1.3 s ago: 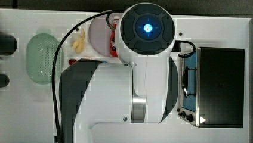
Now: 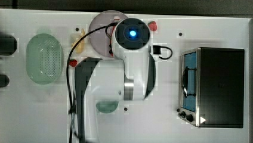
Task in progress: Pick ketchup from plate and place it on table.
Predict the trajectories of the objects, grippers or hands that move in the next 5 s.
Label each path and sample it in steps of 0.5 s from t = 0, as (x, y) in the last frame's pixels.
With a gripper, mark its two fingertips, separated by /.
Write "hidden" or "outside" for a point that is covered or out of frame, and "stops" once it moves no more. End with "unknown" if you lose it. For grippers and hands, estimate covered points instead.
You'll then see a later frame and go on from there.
red ketchup bottle: (116, 38) (116, 38) hidden hidden hidden hidden hidden hidden (130, 49) (133, 73) (134, 86)
gripper: (134, 68)/(118, 53) (127, 61)/(111, 50) (126, 54)/(109, 50) (127, 46)/(111, 45) (125, 36)/(109, 36) (123, 37)/(111, 37) (123, 39)/(112, 39) (131, 33)/(115, 32) (145, 58)/(129, 55) (144, 87)/(130, 84) (142, 92)/(129, 89)

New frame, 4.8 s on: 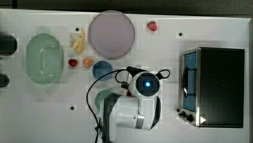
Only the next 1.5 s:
gripper: (142, 90)/(130, 87) (143, 92)/(127, 88) (144, 88)/(128, 80) (150, 88)/(131, 72)

